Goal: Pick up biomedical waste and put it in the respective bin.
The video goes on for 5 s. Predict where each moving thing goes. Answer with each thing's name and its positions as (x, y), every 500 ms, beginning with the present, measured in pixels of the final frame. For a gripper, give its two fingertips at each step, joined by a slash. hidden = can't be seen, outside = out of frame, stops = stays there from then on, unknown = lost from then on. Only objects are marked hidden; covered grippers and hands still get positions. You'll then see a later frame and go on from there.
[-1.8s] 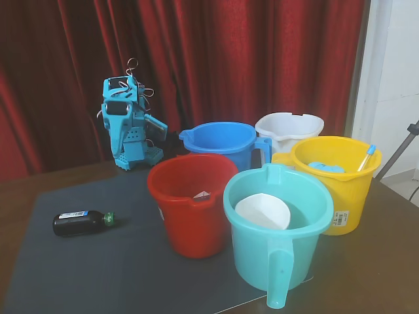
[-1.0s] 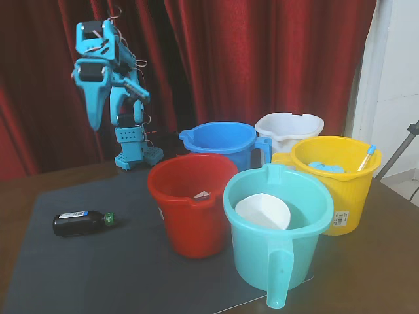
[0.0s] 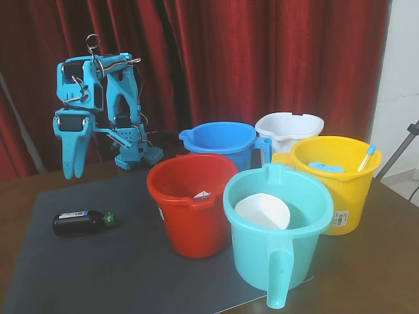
dark medicine bottle with green cap: (83, 223) (83, 223) (83, 223) (83, 223) (83, 223) (83, 223) (83, 223) (81, 225) (84, 221) (105, 186) (141, 119)
gripper: (78, 178)/(70, 179) (73, 181)/(60, 187) (73, 196)/(60, 201) (79, 195)/(72, 202) (83, 204)/(78, 217) (81, 214)/(76, 229) (85, 225)/(82, 239) (81, 230)/(78, 240) (78, 232)/(75, 239) (105, 188)/(99, 192) (146, 127)/(142, 123)

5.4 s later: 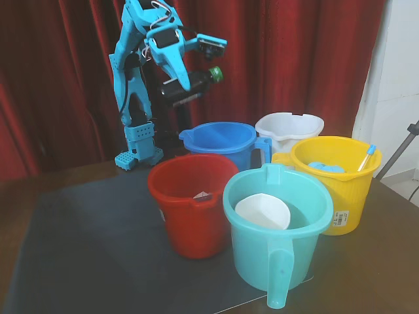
dark medicine bottle with green cap: (190, 87) (205, 90) (218, 93) (218, 93) hidden hidden hidden hidden hidden hidden hidden
gripper: (194, 99)/(195, 93) (218, 103)/(221, 100) (218, 103)/(223, 99) (216, 111)/(222, 108) (213, 92)/(215, 88) (138, 60)/(138, 60) (122, 102)/(122, 102) (132, 160)/(132, 160) (133, 165)/(133, 165) stops

